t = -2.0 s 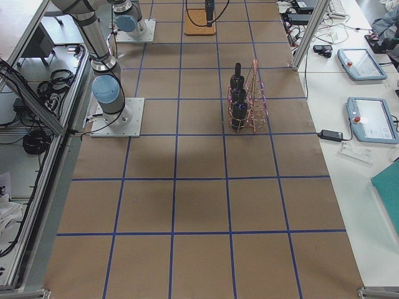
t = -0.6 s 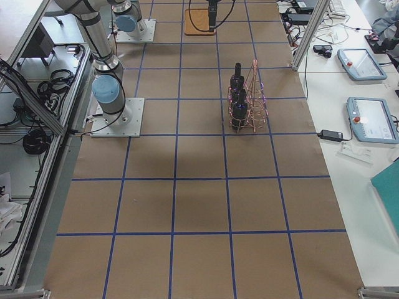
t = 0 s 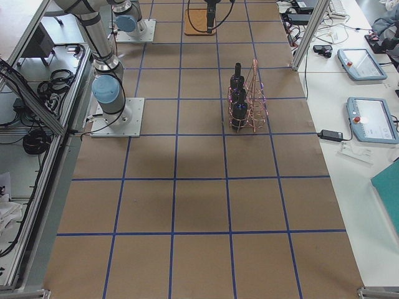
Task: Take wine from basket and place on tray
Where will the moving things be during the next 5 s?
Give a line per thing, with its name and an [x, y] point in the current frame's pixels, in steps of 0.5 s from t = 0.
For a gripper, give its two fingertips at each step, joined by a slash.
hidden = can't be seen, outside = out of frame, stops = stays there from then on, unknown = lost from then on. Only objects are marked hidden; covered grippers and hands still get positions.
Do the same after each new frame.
dark wine bottle: [238, 97] [238, 97] [238, 97] [238, 97] [238, 97] [238, 97] [235, 92] [226, 81] [218, 70] [210, 57] [206, 42]
black robot gripper: [209, 33]/[209, 30] [210, 33]/[210, 30] [214, 37]/[214, 34] [232, 68]/[232, 63] [238, 82]/[238, 77] [240, 83]/[239, 79] [237, 78]/[237, 74] [229, 65]/[228, 62] [220, 52]/[220, 49] [212, 38]/[212, 35] [205, 23]/[205, 21]

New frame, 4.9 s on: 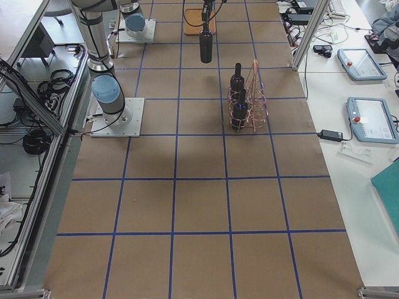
dark wine bottle: [206, 45] [205, 34] stops
black robot gripper: [206, 26]/[206, 23] [205, 17]/[205, 14] [205, 14]/[205, 11] [201, 15]/[201, 12] [202, 17]/[202, 14] [205, 20]/[205, 17] [208, 23]/[208, 20] [208, 28]/[208, 25] [207, 34]/[207, 30] [206, 39]/[206, 35] [206, 39]/[206, 35]

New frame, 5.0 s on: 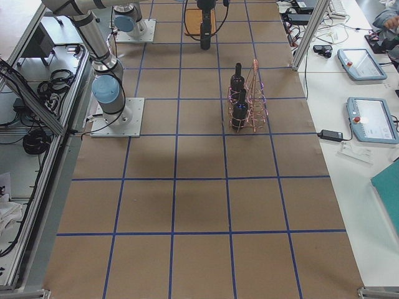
dark wine bottle: [205, 33] [205, 33] [205, 33] [205, 32] [206, 31] [205, 22] [205, 13] [203, 11] [201, 10] stops

